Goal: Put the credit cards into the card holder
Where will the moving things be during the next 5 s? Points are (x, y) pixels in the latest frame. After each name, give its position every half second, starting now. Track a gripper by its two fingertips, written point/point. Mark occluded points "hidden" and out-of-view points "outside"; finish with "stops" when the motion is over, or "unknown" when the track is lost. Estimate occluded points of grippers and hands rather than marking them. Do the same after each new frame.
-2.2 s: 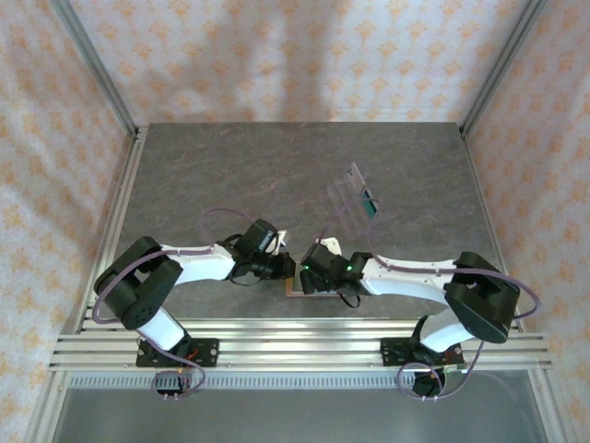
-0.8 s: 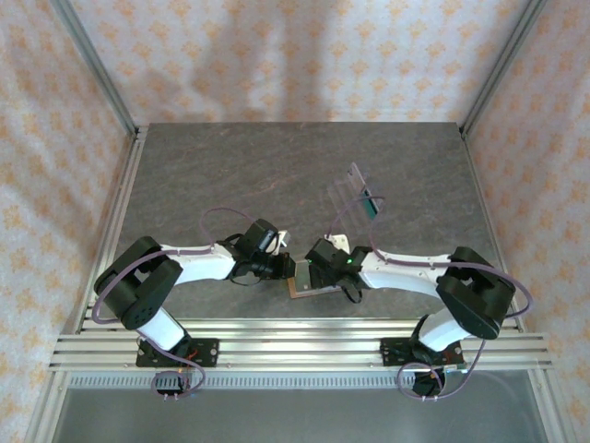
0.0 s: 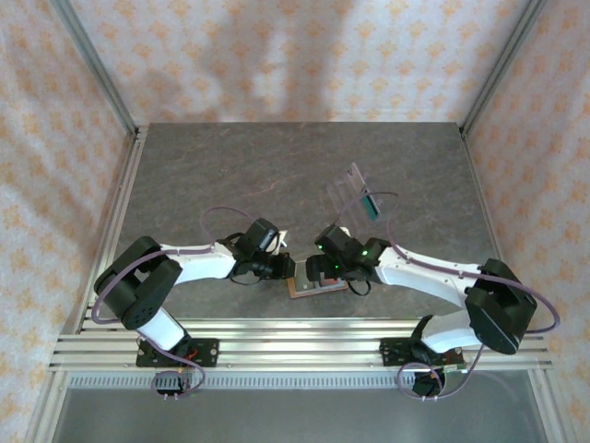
robot's right gripper: (314, 270)/(346, 266) (314, 273)/(337, 275) (316, 276)/(339, 279) (316, 276)/(339, 279) (318, 278)/(339, 280) (319, 279)/(336, 281) (323, 281)/(335, 282) (323, 280)/(334, 280) (321, 277)/(328, 277) (313, 273)/(318, 274) (309, 278)/(313, 278)

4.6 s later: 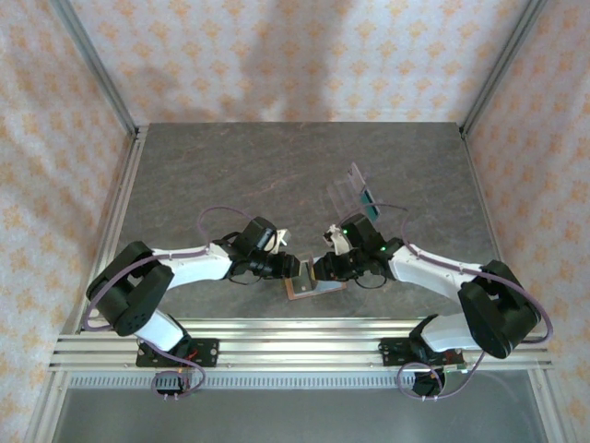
robot's left gripper: (291, 272)/(300, 271) (292, 266)/(303, 265) (293, 267)/(303, 266) (295, 269)/(302, 268) (299, 269)/(300, 269) (303, 268)/(304, 268) (301, 268)/(306, 268) stops
robot's right gripper: (313, 275)/(318, 275) (308, 278)/(311, 279) (306, 280)/(314, 280) (316, 283)/(327, 283) (316, 285)/(333, 280) (305, 289)/(326, 279) (310, 281)/(327, 275) (318, 280)/(330, 275) (317, 281)/(334, 275) (303, 290)/(327, 277) (310, 282)/(328, 274)

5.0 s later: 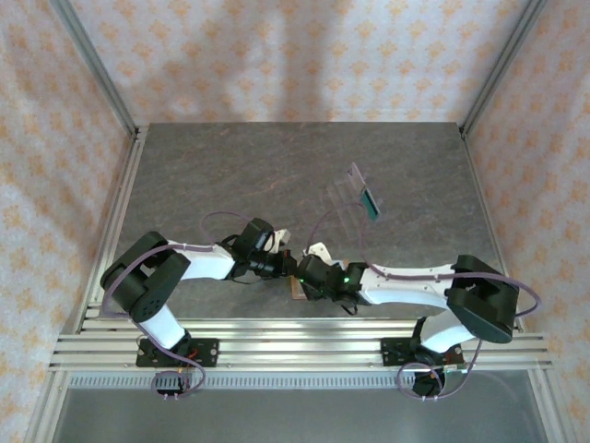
teal credit card: (370, 205) (370, 205) (370, 205) (369, 205) (362, 205) (357, 204) stops
robot's left gripper: (299, 271)/(299, 271) (295, 270)/(299, 269) (274, 248)/(290, 248) (239, 247)/(269, 248) (235, 249)/(266, 250) (240, 247)/(269, 244) (236, 262)/(265, 258) stops
robot's right gripper: (310, 282)/(328, 273) (341, 262)/(366, 260) (363, 240)/(391, 243) (373, 202)/(396, 211) (357, 202)/(376, 211) (353, 205)/(374, 213) (342, 157)/(372, 162) (351, 173)/(382, 172) (356, 173)/(387, 171) (362, 171)/(383, 170) (366, 168)/(379, 168)

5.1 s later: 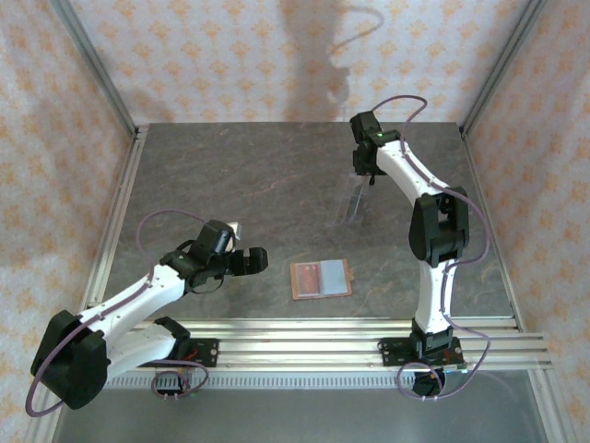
white patterned credit card: (363, 175) (365, 174) (372, 174) (359, 179) (348, 221) (338, 268) (329, 275) (327, 276) (325, 277) stops
robot's left gripper: (236, 263)/(264, 259) (236, 264)/(265, 261) (235, 262)/(264, 261) (249, 253)/(274, 252) (267, 261)/(289, 258) (280, 273)/(301, 271) (291, 273)/(307, 270) stops
robot's right gripper: (367, 168)/(378, 168) (369, 169)/(372, 169) (369, 170)/(369, 170) (363, 150)/(363, 150) (350, 216)/(350, 216) (336, 262)/(336, 262) (331, 268)/(331, 268) (330, 268)/(330, 269) (330, 270)/(330, 270) (328, 272)/(329, 272) (326, 272)/(327, 273)

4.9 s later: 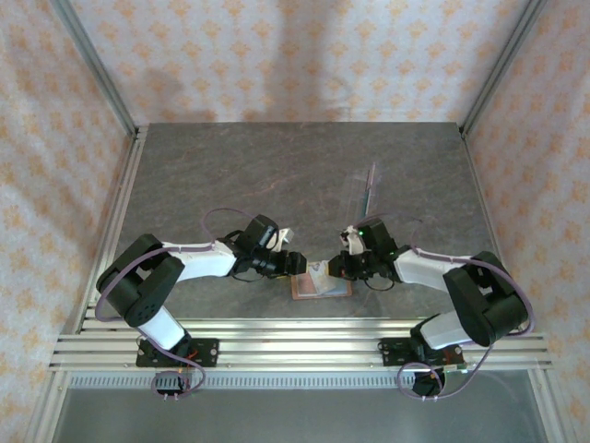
brown leather card holder: (321, 280) (320, 281) (320, 281) (320, 281) (320, 281) (319, 282) (318, 285) (318, 286) (318, 286) (317, 288) (316, 291)
white patterned credit card: (322, 278) (319, 276) (319, 277) (318, 279) (318, 280) (316, 280) (312, 281) stops
robot's right gripper: (327, 271)/(328, 272) (324, 268)/(325, 269) (319, 270)/(324, 271) (322, 277)/(326, 278) (324, 274)/(332, 276) (322, 279)/(327, 281) (312, 283)/(317, 284) (314, 282)/(321, 282) (313, 284)/(320, 285) (310, 289)/(314, 290) (304, 290)/(312, 291)

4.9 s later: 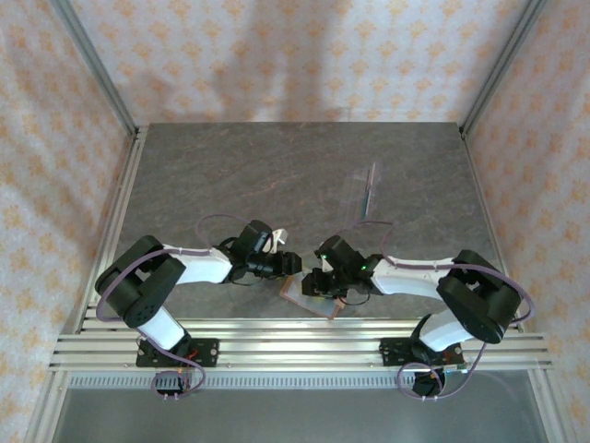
brown leather card holder: (314, 292) (321, 288) (324, 286) (327, 285) (330, 285) (331, 285) (329, 285) (329, 285) (328, 285) (326, 285) (323, 284)
robot's left gripper: (293, 271)/(303, 268) (287, 272)/(298, 269) (282, 273)/(292, 271) (291, 270)/(301, 268) (300, 272)/(308, 270) (301, 276)/(309, 274) (301, 277)/(308, 275) (299, 282)/(306, 280) stops
robot's right gripper: (303, 291)/(311, 292) (320, 285)/(331, 286) (327, 280)/(338, 281) (324, 280)/(335, 283) (335, 281)/(347, 285) (323, 282)/(331, 285) (316, 282)/(321, 283) (318, 281)/(327, 283) (320, 287)/(328, 288) (315, 287)/(320, 288) (318, 284)/(328, 286)

